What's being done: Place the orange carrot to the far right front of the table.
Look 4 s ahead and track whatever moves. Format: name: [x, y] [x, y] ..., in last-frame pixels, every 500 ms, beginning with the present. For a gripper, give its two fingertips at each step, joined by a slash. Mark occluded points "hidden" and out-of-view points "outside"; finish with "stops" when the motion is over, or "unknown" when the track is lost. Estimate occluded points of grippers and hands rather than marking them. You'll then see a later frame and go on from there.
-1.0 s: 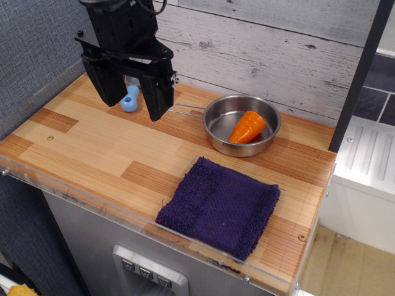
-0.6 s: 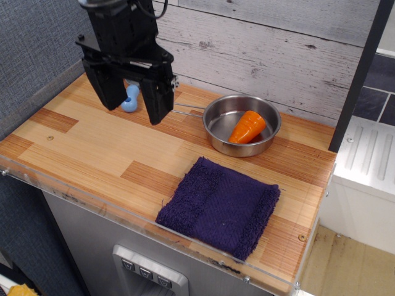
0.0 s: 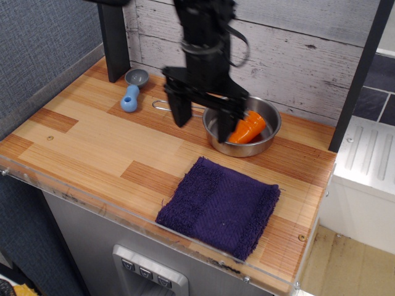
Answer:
orange toy carrot: [248, 128] [247, 129] [244, 130] [228, 135] [170, 107] [78, 124] [45, 117] [53, 126] [65, 133]
small steel pan: [241, 126] [241, 126] [242, 128] [235, 135] stops
black robot gripper: [182, 125]/[224, 140] [207, 126]/[246, 142] [216, 131]/[253, 146] [211, 144]/[237, 153] [156, 112]/[183, 120] [62, 127]/[88, 139] [27, 122]/[49, 134] [34, 132]/[57, 144] [31, 134]/[60, 149]

